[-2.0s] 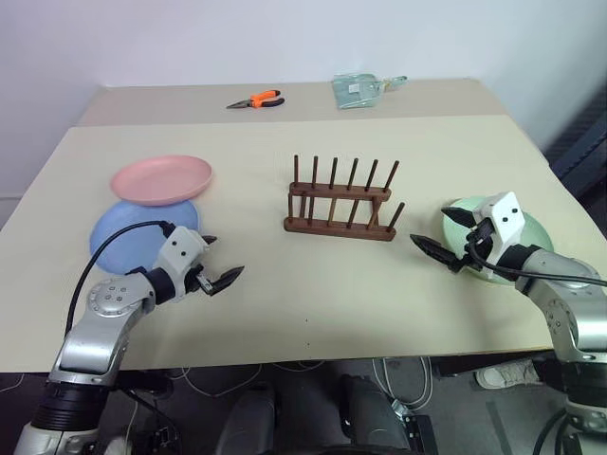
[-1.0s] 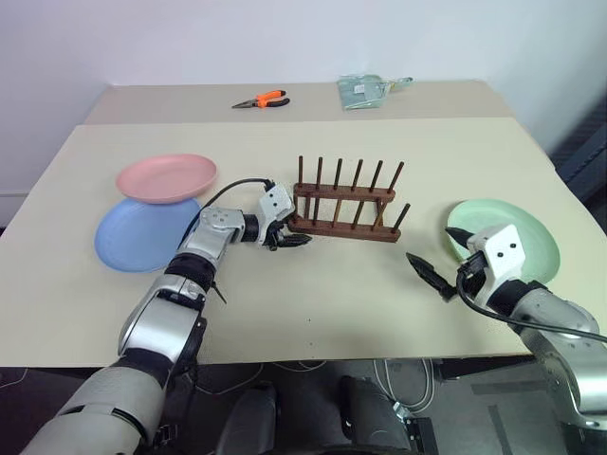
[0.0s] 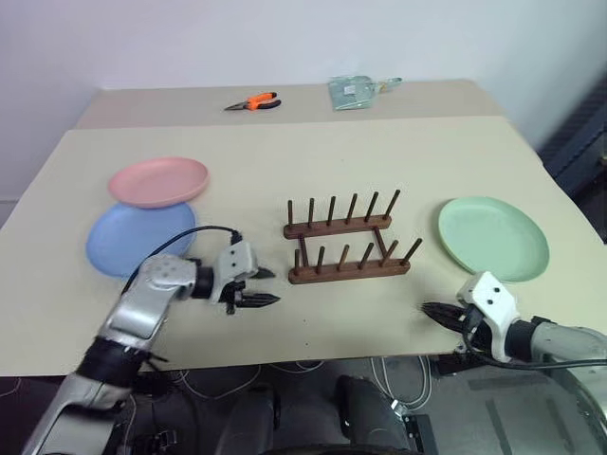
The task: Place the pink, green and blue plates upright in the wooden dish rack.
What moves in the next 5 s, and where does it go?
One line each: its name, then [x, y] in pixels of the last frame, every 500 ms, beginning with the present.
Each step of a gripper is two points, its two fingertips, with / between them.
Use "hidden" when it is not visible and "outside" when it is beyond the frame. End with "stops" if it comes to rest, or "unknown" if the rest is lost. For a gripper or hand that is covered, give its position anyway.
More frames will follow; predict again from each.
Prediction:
wooden dish rack: [350, 243] [349, 229] [347, 215] [346, 204] stops
pink plate: [163, 179] [163, 179] [163, 179] [163, 179] [163, 179] [244, 103] [356, 96] [377, 91] [405, 110] [402, 135] [402, 157]
left gripper: [281, 299]/[276, 275] [241, 238]/[224, 228] [201, 177]/[172, 181] [138, 133]/[106, 155] [152, 192]/[149, 200] [203, 130]/[197, 131] [290, 103]/[278, 108] [277, 100]/[245, 113] [303, 236]/[286, 204] [316, 248]/[297, 217] [323, 259]/[306, 227]
right gripper: [421, 308]/[425, 304] [398, 295]/[409, 281] [376, 282]/[394, 258] [357, 264]/[380, 233] [355, 258]/[379, 226] [355, 228]/[377, 190] [334, 182]/[338, 155] [364, 153]/[362, 145] [403, 121]/[407, 118] [420, 174]/[427, 167] [445, 231]/[454, 219]

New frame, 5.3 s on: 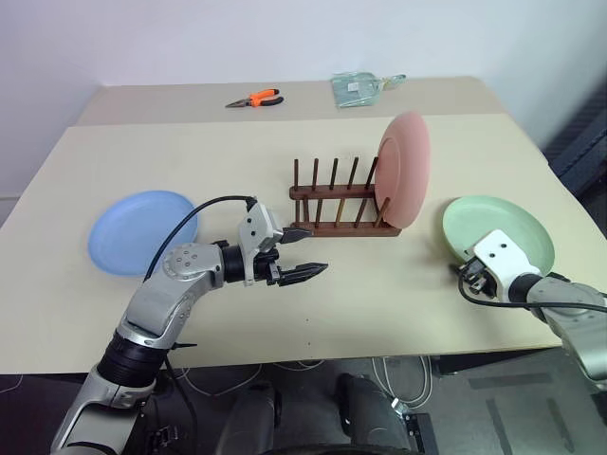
green plate: [499, 240] [451, 192] [384, 134] [357, 151] [354, 169] stops
blue plate: [144, 233] [144, 233] [144, 233] [144, 233] [144, 233] [141, 233] [212, 162] [255, 124] [273, 96] [293, 109] [303, 149]
left gripper: [328, 265]/[312, 233] [310, 258]/[294, 228] [288, 249]/[270, 221] [280, 247]/[260, 220] [159, 180]/[122, 188] [121, 221]/[109, 229] [170, 156]/[165, 161] [200, 104]/[190, 109] [182, 145]/[154, 145] [221, 214]/[192, 203] [263, 239]/[239, 223]
right gripper: [459, 265]/[470, 250] [426, 196]/[431, 190] [373, 121]/[377, 117] [348, 116]/[352, 113] [327, 117]/[363, 70] [293, 169]/[324, 111] [270, 205]/[284, 149] [259, 197]/[260, 170] [262, 132]/[264, 127] [281, 110]/[285, 106] [288, 112]/[309, 105]

